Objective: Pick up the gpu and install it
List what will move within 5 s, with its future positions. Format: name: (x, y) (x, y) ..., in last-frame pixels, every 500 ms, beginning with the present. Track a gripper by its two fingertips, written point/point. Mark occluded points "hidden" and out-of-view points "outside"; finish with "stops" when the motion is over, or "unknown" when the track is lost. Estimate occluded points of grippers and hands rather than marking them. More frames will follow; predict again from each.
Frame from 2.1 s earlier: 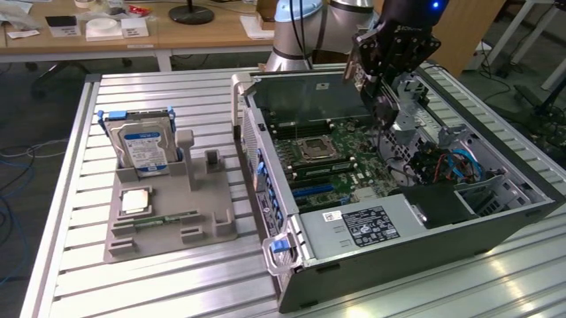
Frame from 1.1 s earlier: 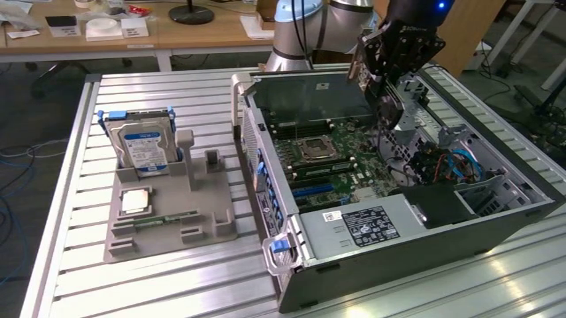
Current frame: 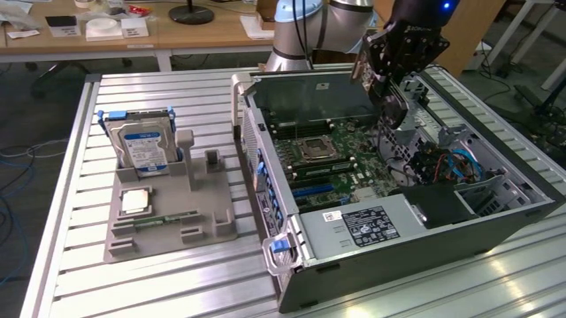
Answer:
graphics card with black fan: (383, 93) (384, 93) (384, 93) (384, 93) (387, 92) (392, 91) (398, 90) (401, 90) (403, 90) stops
gripper: (389, 91)/(380, 92) (389, 91)/(380, 91) (389, 91)/(380, 91) (389, 91)/(380, 91) (391, 91)/(382, 91) (397, 90)/(388, 91) (404, 90)/(395, 90) (409, 89)/(401, 90) stops

